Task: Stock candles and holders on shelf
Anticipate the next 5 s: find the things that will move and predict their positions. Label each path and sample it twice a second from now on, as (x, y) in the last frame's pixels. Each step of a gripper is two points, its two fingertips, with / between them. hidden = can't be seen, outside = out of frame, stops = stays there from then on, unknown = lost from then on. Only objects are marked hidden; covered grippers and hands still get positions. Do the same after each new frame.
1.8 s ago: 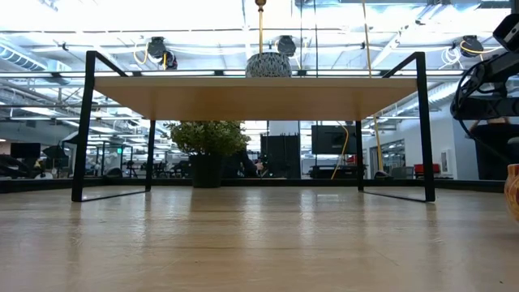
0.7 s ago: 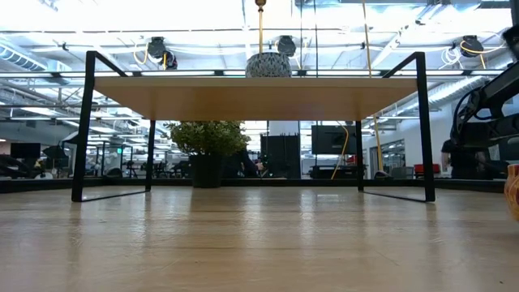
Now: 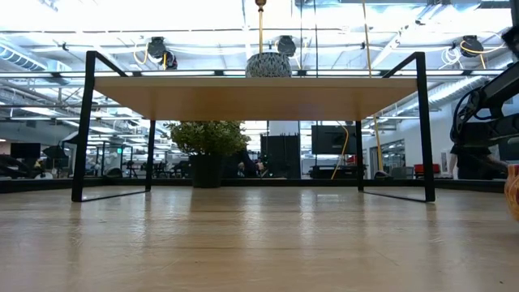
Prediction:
robot's right gripper: outside outside outside outside (493, 70)/(493, 70) outside outside outside outside outside outside

